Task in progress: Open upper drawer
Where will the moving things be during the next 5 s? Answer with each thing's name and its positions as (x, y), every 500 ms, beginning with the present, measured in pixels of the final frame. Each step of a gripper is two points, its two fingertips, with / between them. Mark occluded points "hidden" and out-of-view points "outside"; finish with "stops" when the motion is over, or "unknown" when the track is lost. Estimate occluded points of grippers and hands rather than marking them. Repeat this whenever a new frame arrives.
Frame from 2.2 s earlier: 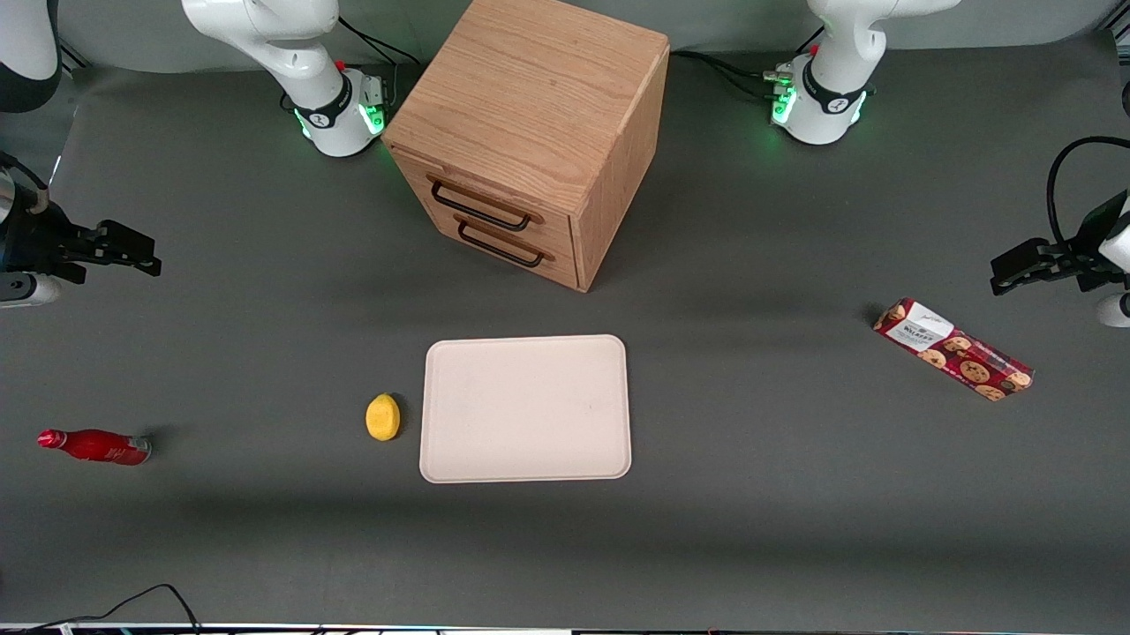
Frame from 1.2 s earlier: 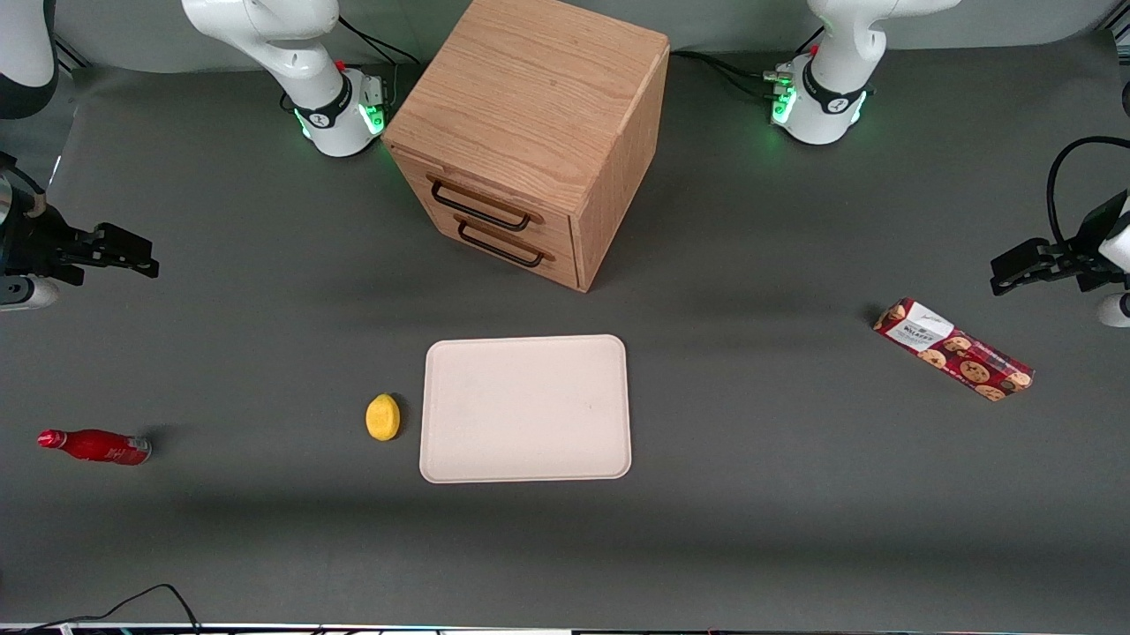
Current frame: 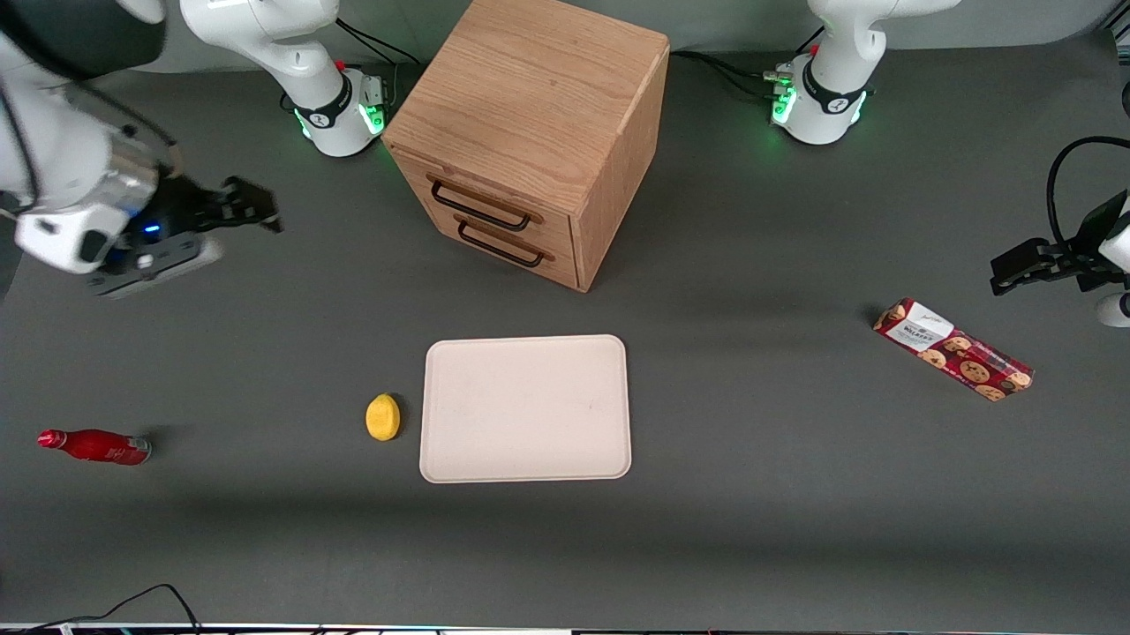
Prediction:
wooden upper drawer with black handle: (521, 141) (521, 141) (521, 141) (521, 141) (521, 141) (521, 141) (521, 141) (520, 143) (516, 150) (512, 158) (506, 167)
gripper: (218, 252)/(278, 227) (324, 223)/(376, 182) (383, 252)/(418, 196) (416, 268)/(446, 218) (453, 260)/(479, 211) (464, 261)/(490, 214) (466, 256)/(491, 210) (462, 256)/(488, 210) (458, 261)/(484, 216) (449, 274)/(476, 230) (438, 286)/(465, 241)

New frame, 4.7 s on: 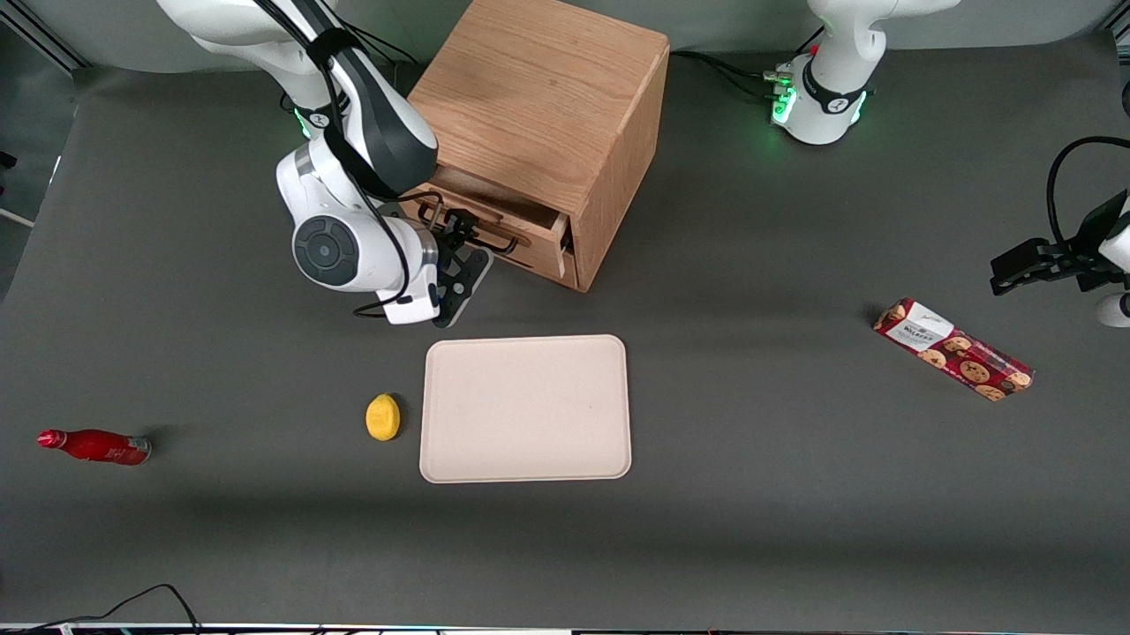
wooden upper drawer with black handle: (510, 161) (504, 170) (497, 183) (490, 197) (485, 205) (477, 220) (471, 231) (468, 236) (466, 239) (463, 244) (456, 256)
gripper: (445, 278)/(473, 234) (434, 289)/(463, 244) (426, 301)/(455, 257) (412, 317)/(441, 272) (408, 328)/(436, 282) (394, 345)/(424, 300) (381, 358)/(412, 313) (379, 365)/(409, 318) (388, 370)/(417, 324) (391, 380)/(420, 333) (383, 394)/(412, 346)

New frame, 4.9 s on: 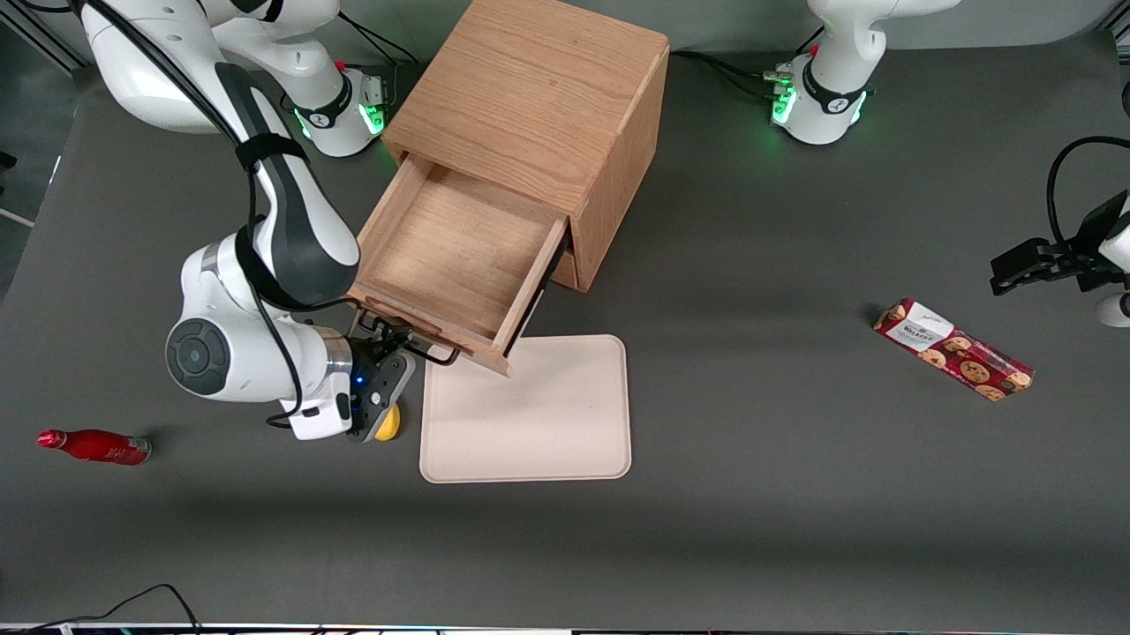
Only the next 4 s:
gripper: (385, 392)/(413, 344) (371, 403)/(400, 355) (368, 406)/(396, 358) (359, 412)/(390, 362) (300, 390)/(340, 332) (217, 307)/(280, 280) (174, 292)/(237, 279) (148, 274)/(212, 265) unknown

